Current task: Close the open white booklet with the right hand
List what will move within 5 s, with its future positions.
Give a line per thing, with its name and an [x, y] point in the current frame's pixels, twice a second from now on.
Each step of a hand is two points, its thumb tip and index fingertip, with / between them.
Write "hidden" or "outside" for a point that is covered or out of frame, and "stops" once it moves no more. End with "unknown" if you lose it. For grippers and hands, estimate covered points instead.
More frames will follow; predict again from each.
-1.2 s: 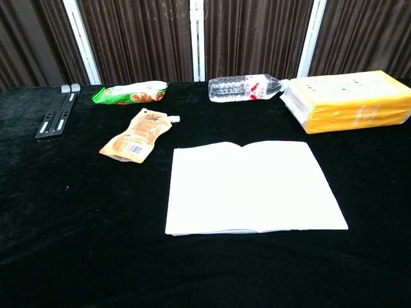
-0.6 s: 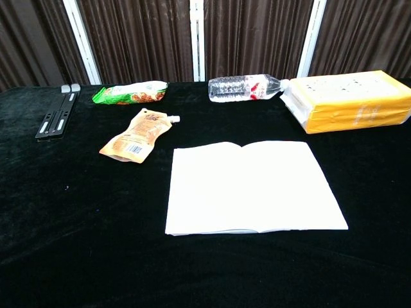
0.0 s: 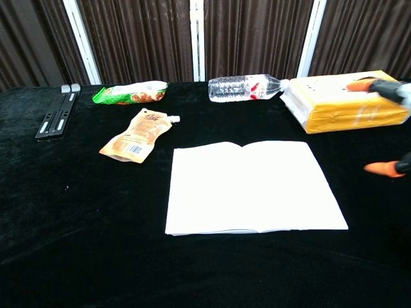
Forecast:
white booklet: [250, 188] [250, 188] [250, 188] [250, 188] [250, 188] [251, 187] [255, 173] [270, 149] [281, 128] [293, 151] [300, 173]
right robot hand: [365, 167]/[347, 87] [289, 197]/[268, 127] [256, 218]/[238, 149] [240, 229]/[227, 158] [228, 233]/[220, 165] [227, 236]/[221, 168] [229, 209]/[228, 148] [252, 167]/[257, 118] [282, 151]/[296, 109] [318, 131]/[336, 94] [343, 127]/[363, 79]

